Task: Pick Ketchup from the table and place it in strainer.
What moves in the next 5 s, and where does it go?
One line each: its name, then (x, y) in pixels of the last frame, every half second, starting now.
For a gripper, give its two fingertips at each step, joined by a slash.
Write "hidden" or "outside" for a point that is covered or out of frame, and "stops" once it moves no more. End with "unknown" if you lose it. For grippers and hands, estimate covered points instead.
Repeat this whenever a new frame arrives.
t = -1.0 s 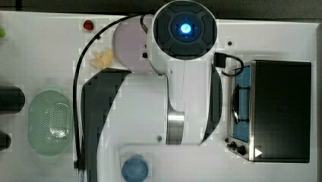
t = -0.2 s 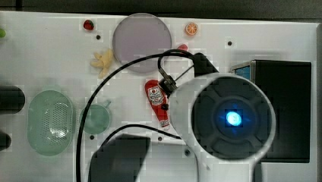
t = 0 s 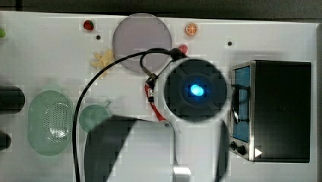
red ketchup bottle: (157, 101) hidden (157, 101) (157, 101) (157, 101) (158, 101) (162, 99) (164, 97) (156, 95) (103, 100) (60, 105)
gripper: (184, 110)/(158, 89) (176, 105)/(149, 101) (175, 98)/(151, 100) (173, 103)/(152, 107) (170, 101)/(150, 105) (166, 104)/(152, 107) (170, 103)/(155, 106) (178, 97)/(159, 100) (166, 100)/(145, 103) (110, 110)/(90, 111) (60, 113)/(42, 114)

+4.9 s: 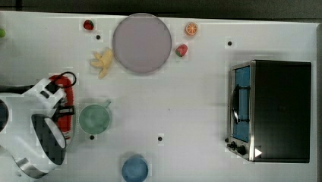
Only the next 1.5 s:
red ketchup bottle: (62, 104) (52, 110) (54, 115) hidden
gripper: (68, 110)/(49, 113) (55, 117)/(36, 117) (61, 121)/(41, 118) (63, 112)/(38, 108)

